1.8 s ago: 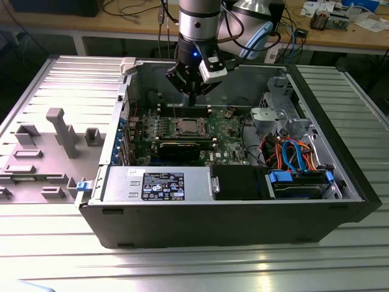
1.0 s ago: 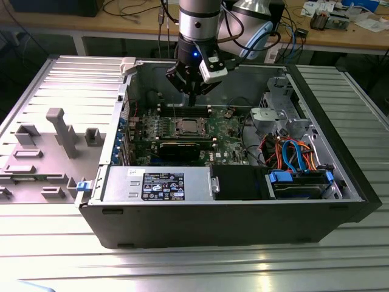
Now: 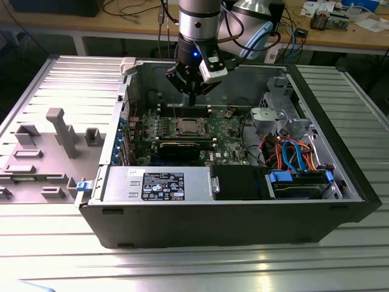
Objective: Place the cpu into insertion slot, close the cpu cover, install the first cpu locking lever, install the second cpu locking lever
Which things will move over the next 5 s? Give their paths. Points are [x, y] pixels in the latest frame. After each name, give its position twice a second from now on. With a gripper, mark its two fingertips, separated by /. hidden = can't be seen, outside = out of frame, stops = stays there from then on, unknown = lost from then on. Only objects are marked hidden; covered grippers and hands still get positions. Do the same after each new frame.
gripper: [191, 109]/[191, 109] [191, 109]/[191, 109] [190, 109]/[189, 109] [189, 109]/[189, 109] [188, 110]/[188, 110] [184, 110]/[184, 110] stops

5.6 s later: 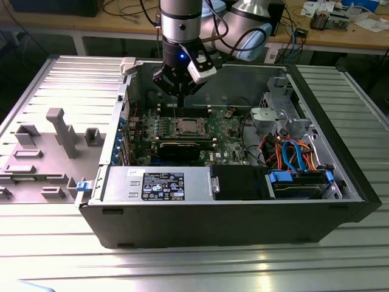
gripper: [180, 110]/[180, 110] [179, 110]/[179, 110] [179, 110]/[179, 110] [178, 110]/[178, 110] [176, 110]/[176, 110] [174, 110]/[174, 110] [173, 110]/[172, 110] [167, 109]/[167, 109] stops

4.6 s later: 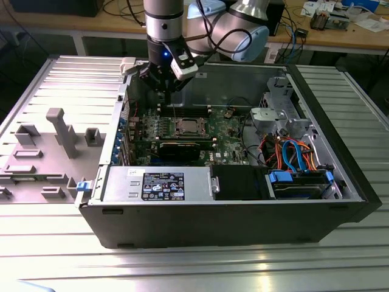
gripper: [167, 106]/[167, 106] [168, 106]/[168, 106] [172, 106]/[172, 106] [173, 107]/[173, 107] [173, 107]/[173, 107] [173, 107]/[173, 107] [174, 108]/[174, 108] [176, 107]/[176, 107] [178, 107]/[177, 107] stops

